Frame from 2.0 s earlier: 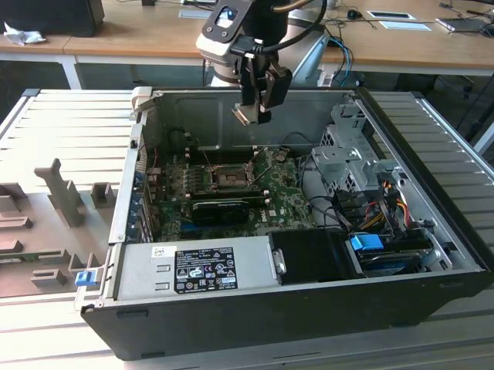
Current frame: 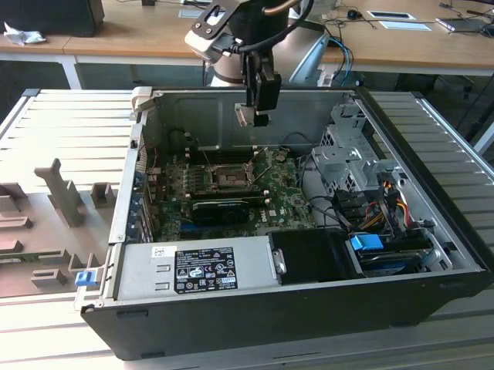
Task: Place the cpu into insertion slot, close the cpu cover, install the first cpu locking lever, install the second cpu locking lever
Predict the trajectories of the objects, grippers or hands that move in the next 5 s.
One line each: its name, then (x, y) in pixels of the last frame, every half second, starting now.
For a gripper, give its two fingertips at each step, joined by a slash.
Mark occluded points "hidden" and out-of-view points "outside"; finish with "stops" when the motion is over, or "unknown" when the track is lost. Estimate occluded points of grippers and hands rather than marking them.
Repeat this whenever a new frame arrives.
silver cpu chip: (252, 115) (249, 120) (246, 124) (244, 127) (243, 129) (242, 130) (241, 132) (239, 135) (237, 140) stops
gripper: (262, 129)/(257, 113) (257, 132)/(252, 116) (255, 135)/(251, 119) (253, 139)/(249, 122) (251, 141)/(247, 124) (249, 143)/(247, 126) (249, 145)/(246, 128) (245, 147)/(243, 131) (244, 152)/(241, 136) stops

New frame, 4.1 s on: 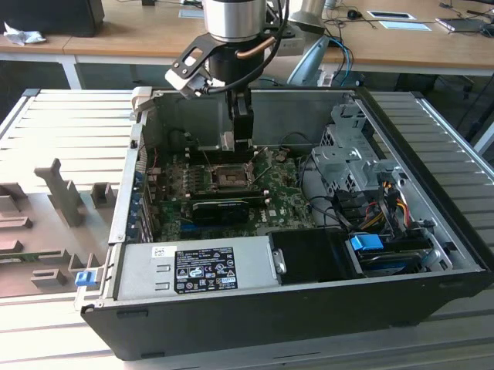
silver cpu chip: (236, 141) (236, 142) (236, 143) (236, 145) (235, 147) (235, 151) (234, 155) (233, 159) (233, 164) (233, 166) (233, 168)
gripper: (244, 153)/(241, 136) (244, 154)/(241, 137) (244, 154)/(241, 138) (243, 156)/(240, 139) (243, 158)/(240, 141) (242, 163)/(239, 146) (241, 167)/(238, 150) (240, 171)/(238, 154) (240, 175)/(237, 158) stops

